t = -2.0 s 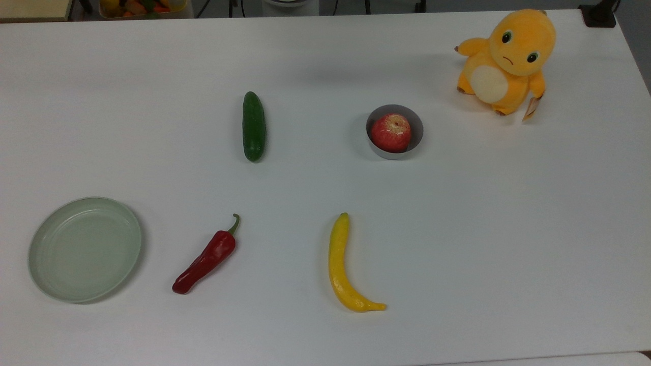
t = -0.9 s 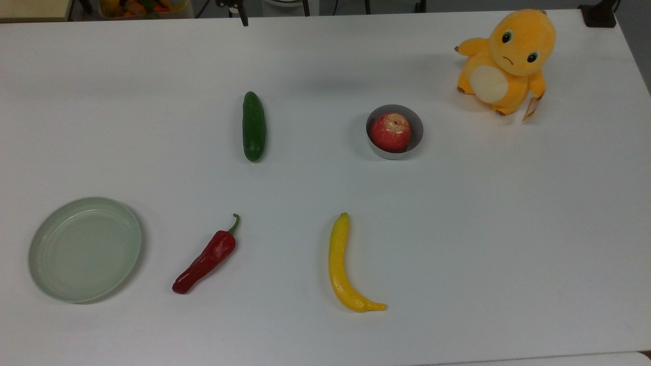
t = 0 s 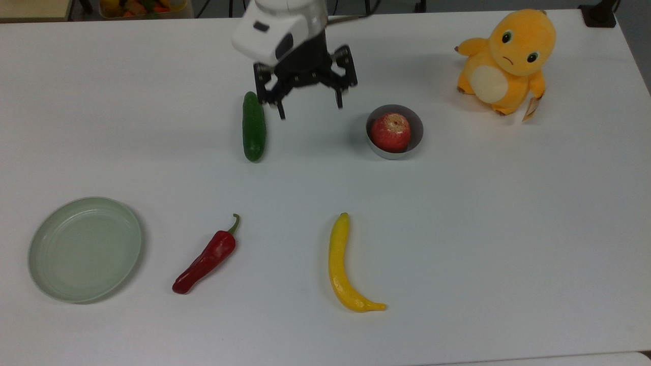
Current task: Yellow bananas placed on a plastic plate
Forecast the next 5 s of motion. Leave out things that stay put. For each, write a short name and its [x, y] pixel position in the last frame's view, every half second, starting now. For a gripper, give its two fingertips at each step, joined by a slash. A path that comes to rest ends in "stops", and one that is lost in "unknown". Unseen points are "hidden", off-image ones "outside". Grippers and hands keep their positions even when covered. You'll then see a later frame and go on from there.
yellow banana: [344, 270] [344, 270] [344, 270] [344, 270] [344, 270] [344, 270] [344, 270] [344, 270] [329, 273] [300, 263] [252, 247]
gripper: [285, 116]/[337, 106] [306, 174]/[357, 166] [312, 215]/[363, 213] [311, 241]/[361, 243] [315, 252]/[363, 255] [315, 254]/[362, 258] [320, 258]/[355, 260] [330, 261]/[344, 262] [316, 262]/[331, 264] [283, 247]/[300, 249] [241, 228]/[258, 231]

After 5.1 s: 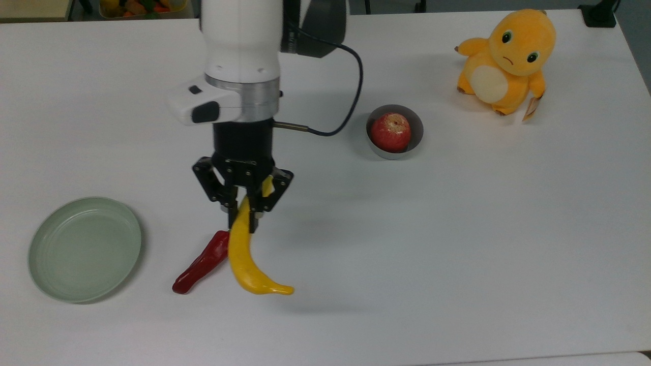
yellow banana: [246, 245] [178, 235] [106, 230] [72, 238] [62, 252] [66, 257] [70, 253] stops
gripper: [234, 227]/[252, 230] [170, 217]/[187, 220] [96, 200]/[112, 205] [60, 218]/[74, 224] [62, 228]/[76, 234] [67, 236]/[80, 242] [58, 229]/[91, 244] [53, 224]/[97, 243] [16, 185]/[64, 207] [25, 22]/[74, 38] outside

